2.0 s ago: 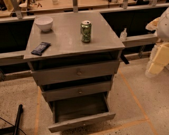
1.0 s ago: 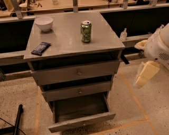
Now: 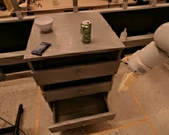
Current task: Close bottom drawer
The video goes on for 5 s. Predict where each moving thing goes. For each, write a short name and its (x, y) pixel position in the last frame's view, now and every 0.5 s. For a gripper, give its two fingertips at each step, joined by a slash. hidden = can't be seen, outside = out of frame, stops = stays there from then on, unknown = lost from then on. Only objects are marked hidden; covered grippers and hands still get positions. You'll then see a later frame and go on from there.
robot gripper with yellow fingers: (120, 91)/(122, 60) (110, 101)/(111, 72) (107, 104)/(107, 76) (105, 108)/(105, 83) (102, 113)/(103, 92) (101, 112)/(103, 92) (97, 110)/(100, 92) (98, 111)/(101, 94) (101, 114)/(102, 98) (102, 119)/(102, 104) (102, 123)/(102, 108)

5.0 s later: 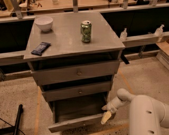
robot gripper with yellow fingers: (102, 123)/(102, 108) (104, 127)/(103, 114) (104, 128)/(103, 121) (104, 126)/(103, 124) (103, 124)/(103, 123) (103, 123)/(102, 121) (102, 122)/(101, 121) (101, 124)/(101, 123) (100, 125)/(100, 123) (99, 124)/(98, 122) (98, 122)/(97, 121)

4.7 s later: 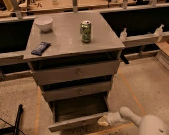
gray wooden drawer: (81, 112) (81, 111) (80, 109) (80, 107) (80, 106) (80, 105) (80, 105) (79, 104) stops
robot gripper with yellow fingers: (98, 123)/(98, 122) (97, 122)/(97, 120) (96, 119)/(95, 117) (95, 117)/(95, 115) (95, 115)/(94, 114) (94, 114)/(94, 112) (93, 112)/(93, 111) (92, 110)/(92, 109) (92, 109)/(91, 108) (91, 108)/(91, 107) (91, 108)/(90, 106)

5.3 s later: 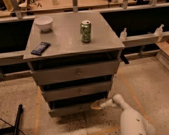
robot gripper with yellow fingers: (91, 108)/(90, 106) (91, 107)/(90, 106) (90, 107)/(90, 105) (91, 106)/(90, 105) (91, 106)/(90, 104) (91, 106)/(90, 105) (91, 107)/(91, 106) (92, 115)/(92, 114) (90, 116)/(90, 114) (89, 112)/(89, 111) (88, 110)/(88, 109)

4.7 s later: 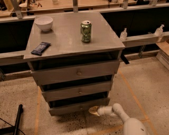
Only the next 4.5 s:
robot gripper with yellow fingers: (89, 112)/(89, 110) (88, 109)/(88, 108) (87, 108)/(87, 107) (87, 107)/(87, 106) stops

